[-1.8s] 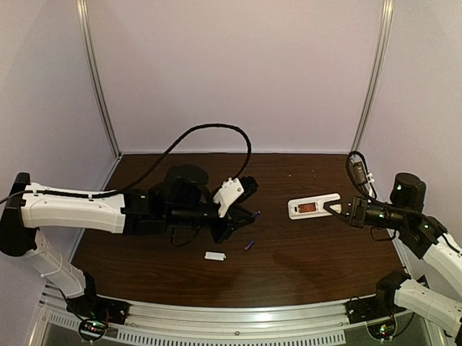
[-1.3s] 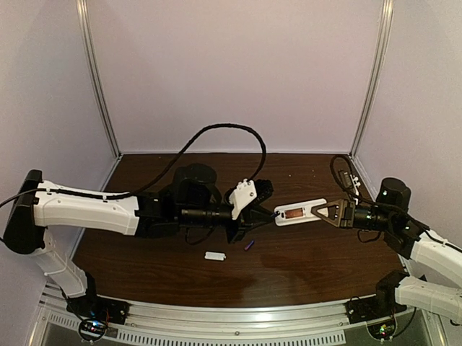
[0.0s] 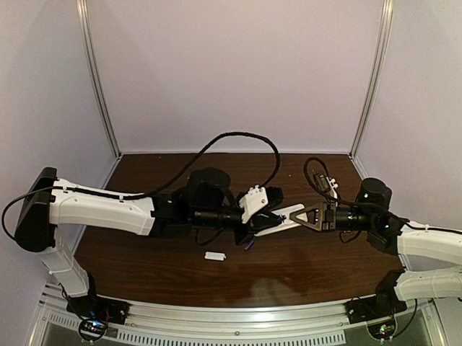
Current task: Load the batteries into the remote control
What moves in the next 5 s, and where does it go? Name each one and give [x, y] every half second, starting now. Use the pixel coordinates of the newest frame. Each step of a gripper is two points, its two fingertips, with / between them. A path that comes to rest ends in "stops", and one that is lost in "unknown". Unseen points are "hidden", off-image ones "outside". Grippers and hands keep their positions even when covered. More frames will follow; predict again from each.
purple battery: [279, 218] [277, 221] [275, 223] [273, 224] [272, 225] [270, 227] [270, 227] hidden hidden hidden hidden
robot's left gripper: [277, 221]/[278, 223] [274, 226]/[274, 229] [271, 226]/[273, 234] [270, 225]/[272, 237] [272, 217]/[275, 226] [275, 216]/[277, 223] [277, 221]/[278, 227] [278, 221]/[279, 226] [277, 225]/[277, 226] [275, 225]/[276, 228] [262, 202]/[268, 211]

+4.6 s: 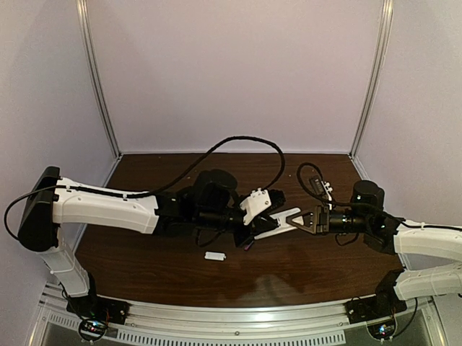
white remote control: [276, 224] [274, 212] [271, 205] [266, 202] [264, 203] [264, 204] [264, 205] [265, 207] [271, 205] [290, 200] [305, 200]
purple battery: hidden hidden [266, 208] hidden hidden hidden hidden hidden [264, 206] [282, 202] [297, 202]
robot's left gripper: [274, 223]/[275, 227] [259, 199]/[265, 208] [252, 192]/[261, 197] [257, 202]/[264, 206] [257, 201]/[263, 204] [258, 203]/[263, 205] [260, 204]/[262, 205] [262, 205]/[264, 206] [259, 205]/[262, 207] [248, 192]/[258, 198] [237, 221]/[247, 229]
robot's right gripper: [287, 220]/[287, 220] [287, 208]/[289, 209] [275, 203]/[278, 204] [272, 200]/[274, 201] [271, 202]/[274, 203] [270, 203]/[273, 204] [270, 205]/[273, 206] [272, 205]/[275, 206] [277, 203]/[280, 204] [286, 194]/[289, 195] [316, 199]/[319, 200]

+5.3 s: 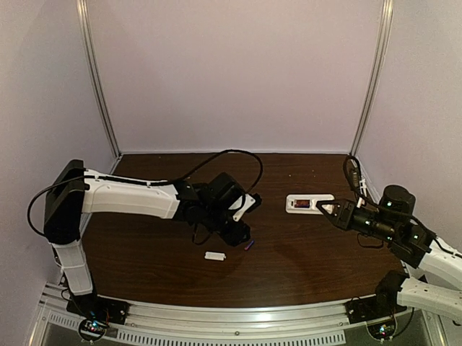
white remote control: [310, 204] [311, 213] [318, 214] [320, 214] [320, 214] [320, 215] [326, 212] [330, 207] [333, 203] stops
purple battery: [302, 205] [303, 215] [310, 216] [312, 216] [312, 216] [312, 217] [318, 214] [322, 209] [325, 205] stops
purple battery: [249, 245] [249, 245] [249, 245] [249, 246] [249, 247] [319, 300] [337, 315] [337, 315] [337, 315] hidden hidden
robot's left gripper: [239, 231]/[249, 239] [238, 228]/[248, 238] [245, 220]/[255, 233] [250, 233]/[258, 241] [251, 239]/[254, 242] [227, 231]/[228, 231] [249, 225]/[259, 235] [325, 280]/[324, 294] [340, 300]/[338, 310] [340, 312]/[338, 322] [339, 310]/[338, 317]
robot's right gripper: [318, 204]/[320, 204] [319, 213]/[322, 212] [324, 213]/[327, 214] [327, 213]/[329, 214] [326, 213]/[329, 214] [325, 214]/[328, 214] [331, 211]/[335, 212] [335, 205]/[338, 206] [337, 201]/[341, 203] stops

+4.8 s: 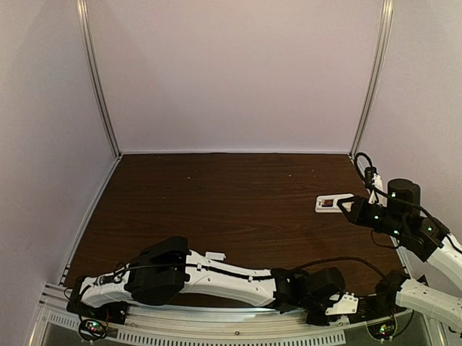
white remote control: [335, 203] [336, 202] [337, 202] [337, 202] [338, 202] [335, 201] [320, 207] [306, 216] [298, 222] [290, 227] [281, 234]
purple battery: [327, 205] [328, 204] [329, 204] [330, 204] [330, 204] [327, 203] [312, 209] [298, 219] [290, 224] [283, 230] [274, 237]
purple battery: hidden hidden hidden hidden hidden hidden [269, 266] [255, 253] [246, 246] [249, 241] [253, 239]
robot's left gripper: [340, 310]/[338, 318] [338, 311]/[337, 316] [338, 310]/[337, 316] [336, 311]/[335, 316] [331, 309]/[331, 314] [311, 310]/[311, 313] [270, 270]/[270, 273] [250, 249]/[251, 253] [238, 247]/[239, 251] [244, 238]/[245, 241] [247, 237]/[248, 240]
robot's right gripper: [339, 202]/[343, 203] [340, 202]/[344, 203] [341, 201]/[345, 202] [342, 201]/[345, 203] [342, 201]/[346, 202] [341, 201]/[344, 202] [328, 203]/[331, 203] [314, 216]/[315, 216] [309, 220]/[309, 221] [302, 223]/[302, 224] [292, 231]/[292, 232]

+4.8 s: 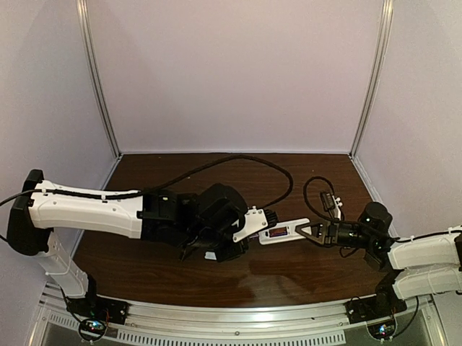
white remote control: [285, 231] [274, 239] [272, 239] [268, 244] [266, 247] [265, 244] [264, 244] [263, 250] [261, 257] [260, 259] [259, 261]
purple battery: [278, 234] [266, 242] [265, 241] [262, 246] [260, 249] [259, 248] [258, 248] [258, 254] [256, 260] stops
purple battery: [252, 237] [254, 241] [265, 239] [263, 243] [260, 246] [258, 244] [257, 245] [256, 252] [255, 258] stops
robot's left gripper: [247, 236]/[248, 239] [251, 235]/[252, 239] [253, 236]/[254, 240] [252, 241]/[254, 246] [252, 238]/[255, 249] [227, 225]/[229, 241] [230, 244]/[225, 260] [242, 249]/[238, 260] [245, 258]/[241, 266] stops
robot's right gripper: [296, 228]/[296, 229] [285, 235]/[284, 236] [283, 234]/[282, 236] [279, 239]/[278, 242] [277, 242]/[277, 245] [277, 242]/[277, 245] [279, 234]/[277, 236] [275, 245]/[274, 247] [273, 250]/[271, 252] stops

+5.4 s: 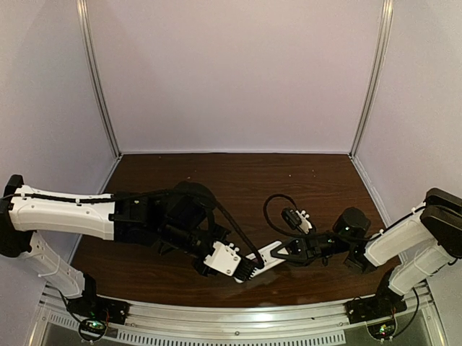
white remote control: [258, 262] [258, 265] [257, 268] [256, 271] [257, 273] [256, 275] [258, 267] [264, 245] [276, 231] [284, 234] [279, 243]
purple battery: hidden hidden hidden hidden hidden hidden hidden hidden [270, 235] [277, 237] [273, 247]
purple battery: hidden hidden hidden hidden hidden hidden hidden hidden [269, 230] [277, 233] [272, 243]
robot's left gripper: [246, 262]/[244, 266] [246, 265]/[244, 268] [244, 268]/[243, 270] [245, 270]/[243, 273] [245, 272]/[243, 275] [244, 277]/[244, 277] [256, 267]/[254, 270] [242, 231]/[237, 255] [215, 214]/[220, 239] [218, 238]/[222, 259] [229, 237]/[232, 260]
robot's right gripper: [271, 253]/[270, 256] [270, 256]/[269, 259] [268, 259]/[268, 262] [267, 261]/[268, 265] [267, 263]/[267, 267] [267, 265]/[267, 269] [266, 264]/[266, 268] [274, 235]/[273, 236] [290, 225]/[290, 226] [296, 232]/[297, 233] [288, 239]/[289, 240]

